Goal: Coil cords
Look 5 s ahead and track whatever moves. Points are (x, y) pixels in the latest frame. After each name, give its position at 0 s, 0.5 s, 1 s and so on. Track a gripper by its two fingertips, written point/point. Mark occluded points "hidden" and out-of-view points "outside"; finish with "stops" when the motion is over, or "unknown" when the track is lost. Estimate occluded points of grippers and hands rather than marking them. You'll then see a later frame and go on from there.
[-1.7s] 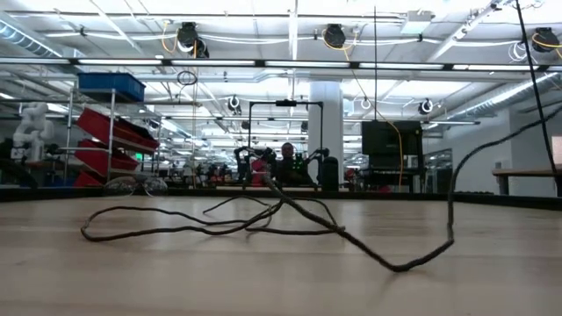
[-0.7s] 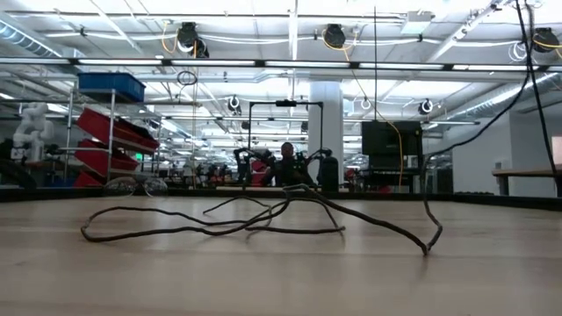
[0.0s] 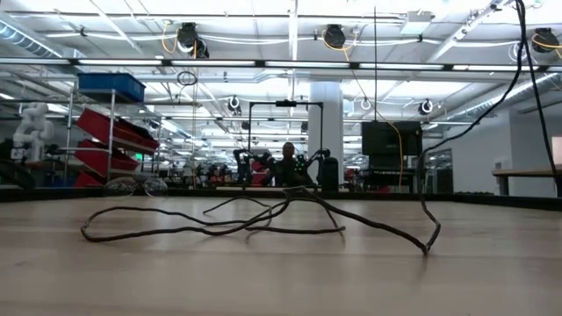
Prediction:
black cord: (313, 193) (314, 194) (313, 194) (311, 193) (305, 192) (293, 190) (267, 185) (225, 173) (203, 164) (213, 168) (227, 176)
left black gripper: outside outside (491, 37)/(530, 1) (504, 29)/(529, 0) (501, 32)/(514, 17) (463, 49)/(461, 43) outside outside outside outside outside

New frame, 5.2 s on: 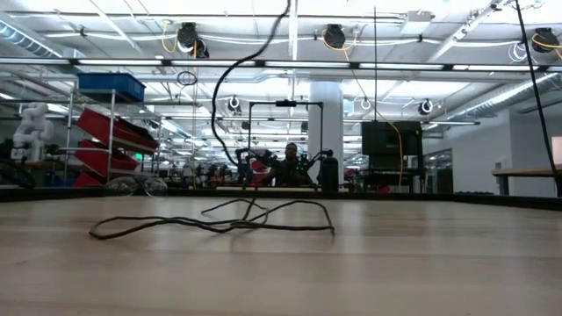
black cord: (230, 177) (233, 177) (236, 177) (246, 178) (267, 183) (290, 190) (306, 195) (301, 195) (291, 193) stops

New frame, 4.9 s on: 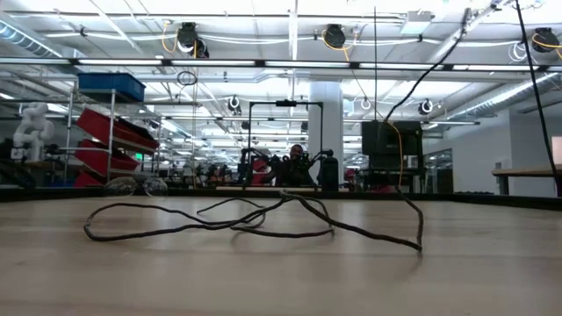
black cord: (294, 193) (294, 193) (294, 193) (288, 191) (255, 183) (222, 174) (206, 165) (224, 175) stops

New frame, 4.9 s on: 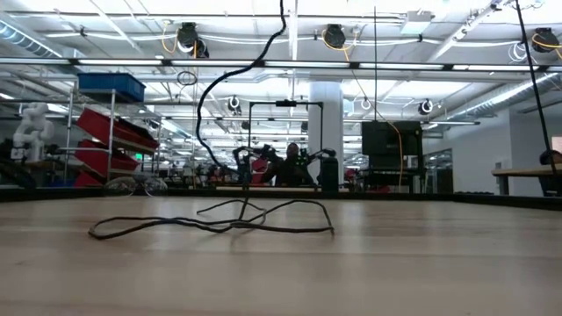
black cord: (227, 177) (226, 177) (226, 177) (217, 175) (197, 173) (191, 173) (197, 175) (191, 170) (185, 166) (198, 170) (210, 174)

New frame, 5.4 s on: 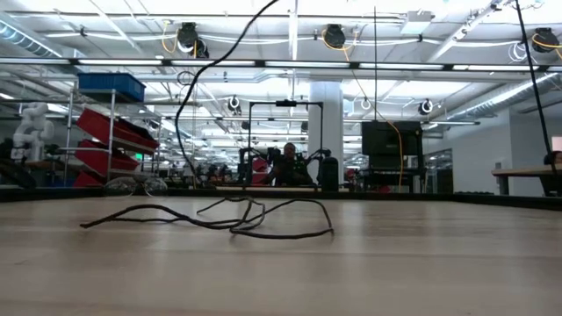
black cord: (220, 177) (210, 176) (200, 174) (190, 173) (200, 172) (212, 175) (212, 176) (214, 178) stops

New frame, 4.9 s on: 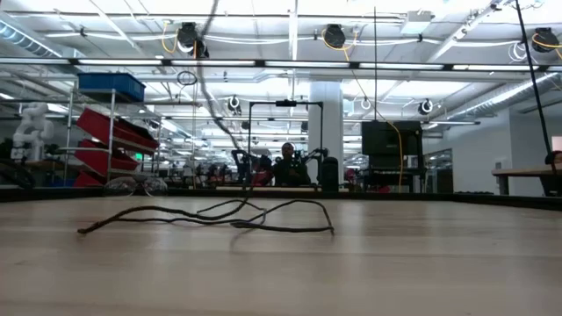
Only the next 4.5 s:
black cord: (218, 177) (216, 178) (215, 179) (212, 179) (210, 178) (209, 174) (207, 170) (208, 155) (215, 145) (218, 140)

